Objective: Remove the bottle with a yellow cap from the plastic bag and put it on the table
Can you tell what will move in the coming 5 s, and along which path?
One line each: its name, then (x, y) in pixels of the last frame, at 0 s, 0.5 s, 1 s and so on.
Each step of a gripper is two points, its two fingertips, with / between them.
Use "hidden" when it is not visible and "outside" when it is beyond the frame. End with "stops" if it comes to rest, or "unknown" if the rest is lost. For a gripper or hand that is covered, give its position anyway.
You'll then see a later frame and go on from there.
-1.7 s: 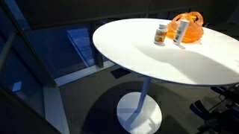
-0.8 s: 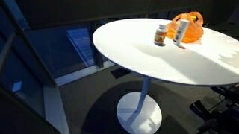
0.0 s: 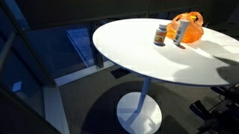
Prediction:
gripper: outside outside/(190, 1) (201, 2)/(188, 2) (196, 6)/(184, 7) (197, 8)/(185, 9) (200, 9)/(188, 11) (201, 12)/(189, 14) (200, 13)/(188, 16) (199, 12)/(186, 17) (198, 13)/(185, 18) (197, 16)/(185, 21)

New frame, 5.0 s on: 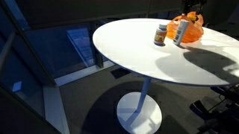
bottle with yellow cap: (189, 27) (189, 27) (189, 27) (189, 27) (189, 27) (188, 20) (188, 10) (186, 4) (180, 4) (176, 4) (173, 4)
gripper: (197, 16)/(185, 21) (198, 16)/(186, 21) (199, 18)/(187, 22) (197, 19)/(185, 23) (193, 20)/(186, 23) (193, 17)/(187, 19) (194, 5)/(188, 7) outside outside outside outside

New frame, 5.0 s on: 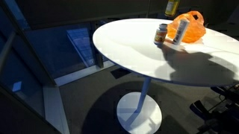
bottle with yellow cap: (173, 4) (162, 4) (156, 7) (157, 19) (156, 28) (153, 32) (152, 34) stops
gripper: outside outside outside (160, 11)/(156, 12) (158, 20)/(154, 22) (155, 24)/(151, 26) (155, 24)/(151, 27) (159, 18)/(151, 22) (168, 7)/(158, 9) outside outside

